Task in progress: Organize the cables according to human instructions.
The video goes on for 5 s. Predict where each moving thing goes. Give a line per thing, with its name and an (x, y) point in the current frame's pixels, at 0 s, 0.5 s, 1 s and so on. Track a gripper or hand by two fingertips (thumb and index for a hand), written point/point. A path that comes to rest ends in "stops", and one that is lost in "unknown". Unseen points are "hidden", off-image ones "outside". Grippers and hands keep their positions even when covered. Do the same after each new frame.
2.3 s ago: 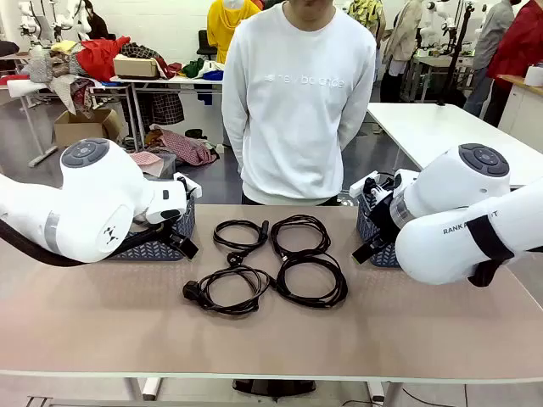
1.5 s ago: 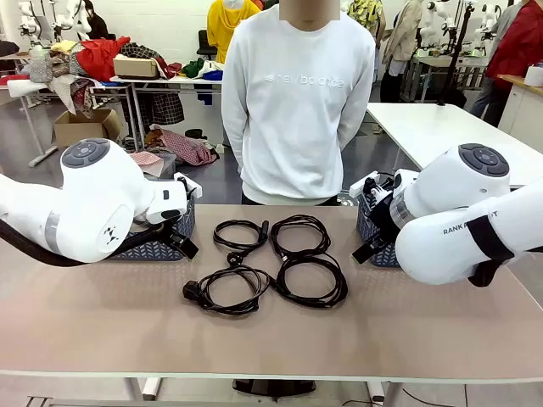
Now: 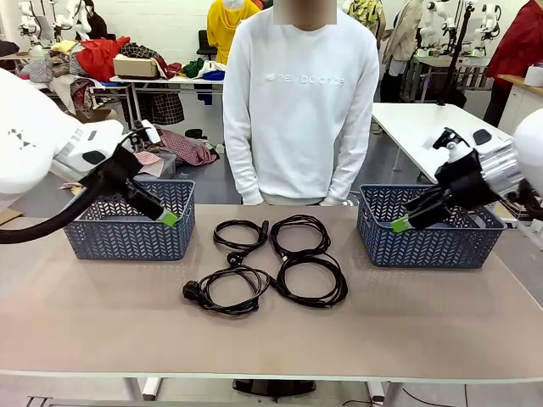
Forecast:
robot's left gripper: (172, 222)/(159, 204) (154, 224)/(141, 208) (154, 225)/(141, 208) (155, 225)/(142, 209) (155, 225)/(142, 209) (155, 225)/(142, 209) (155, 225)/(142, 209) (160, 233)/(149, 213) (193, 262)/(191, 234) (211, 288)/(217, 258) (206, 296)/(216, 266)
robot's right gripper: (406, 210)/(394, 226) (415, 206)/(406, 221) stops

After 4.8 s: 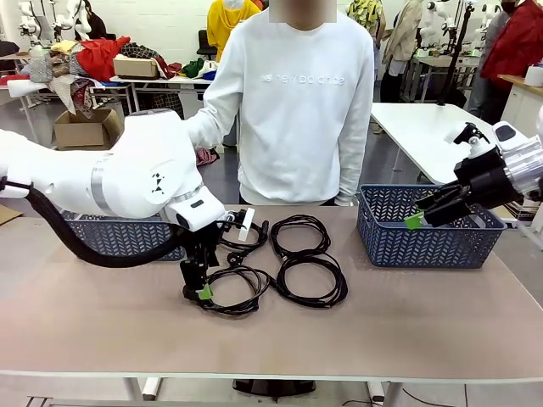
black power cord with large plug: (228, 291) (228, 291) (228, 291) (228, 291) (228, 291) (228, 291) (228, 291) (224, 291) (223, 285) (216, 255) (200, 215)
hand on the left: outside outside outside (176, 173)/(165, 193) (175, 174)/(164, 193) (175, 175)/(164, 194) (175, 176)/(164, 195) (174, 176)/(163, 196) (203, 166)/(194, 181) (248, 151)/(240, 159) outside
robot's left gripper: (207, 297)/(217, 267) (207, 297)/(217, 266) (207, 303)/(217, 272) (211, 320)/(222, 289) (212, 328)/(224, 297) (209, 328)/(222, 298) (212, 323)/(219, 308) (217, 314)/(217, 313) (218, 313)/(220, 307) (211, 280)/(213, 274) (196, 230)/(198, 225)

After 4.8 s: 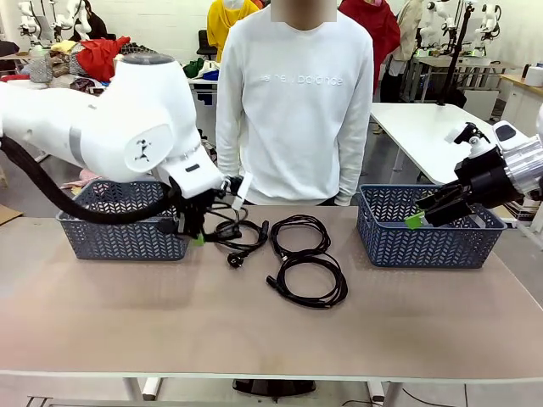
black power cord with large plug: (204, 222) (196, 203) (194, 198) (187, 196) (173, 191) (158, 186) (151, 200) (148, 225) (148, 231) stops
robot's left gripper: (201, 247)/(204, 241) (192, 215)/(193, 211) (194, 218)/(195, 213) (185, 213)/(186, 208) (153, 197)/(154, 193) (148, 196)/(150, 192) (148, 199)/(149, 195) (145, 202)/(149, 189) (142, 206)/(147, 183) stops

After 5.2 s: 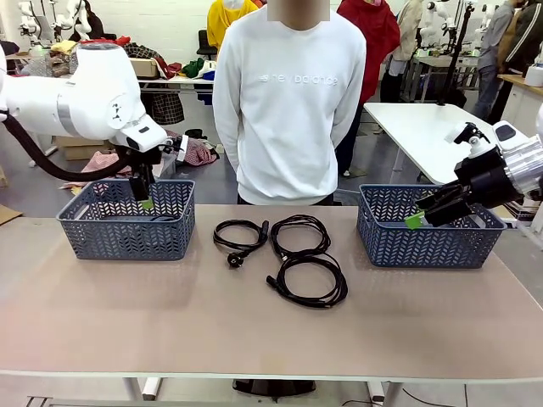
hand on the right: outside outside outside outside outside (338, 212)/(344, 223) (376, 166)/(388, 176) (390, 175)/(405, 191) stops
robot's left gripper: (149, 206)/(153, 184) (183, 212)/(181, 190) (201, 239)/(199, 215) (202, 245)/(199, 220) stops
robot's right gripper: (418, 209)/(408, 223) (418, 209)/(408, 223) (418, 209)/(408, 223) (418, 209)/(408, 223) (418, 208)/(408, 223) (418, 208)/(408, 223) (417, 208)/(408, 223) (418, 208)/(408, 223) (418, 208)/(408, 223) (412, 212)/(402, 227) (378, 220)/(368, 238)

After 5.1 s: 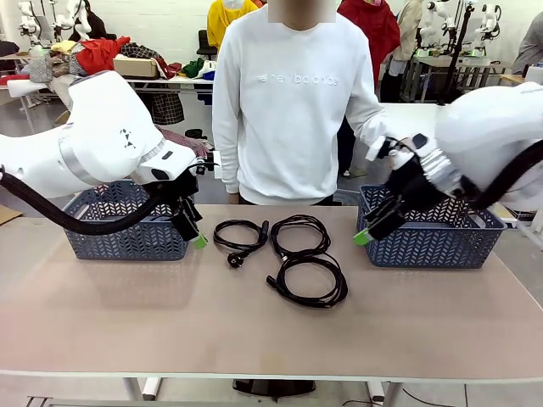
robot's right gripper: (370, 222)/(359, 241) (343, 236)/(331, 257) (337, 238)/(325, 259) (337, 239)/(324, 260) (323, 254)/(309, 276) (315, 264)/(297, 287) (306, 276)/(289, 300) (305, 284)/(288, 309) (305, 289)/(288, 314) (302, 289)/(286, 314) (301, 292)/(285, 314)

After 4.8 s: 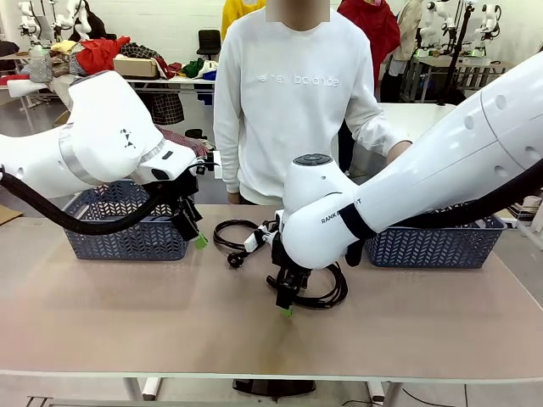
black coiled cable with straight connector: (311, 282) (311, 282) (308, 283) (306, 280) (315, 263) (344, 230) (377, 208) (382, 207) (387, 206) (407, 203) (416, 195)
hand on the right: (395, 179)/(408, 196) (393, 178)/(407, 195) (386, 169)/(398, 183) (376, 154)/(386, 165) outside outside outside outside outside outside outside
robot's right gripper: (302, 290)/(285, 315) (298, 297)/(287, 312) (293, 301)/(291, 304) (289, 308)/(286, 312) (305, 287)/(303, 291) (344, 251)/(345, 255) (387, 227)/(389, 231) (390, 225)/(391, 228) (390, 226)/(392, 229) (413, 222)/(414, 225) (424, 211)/(425, 214)

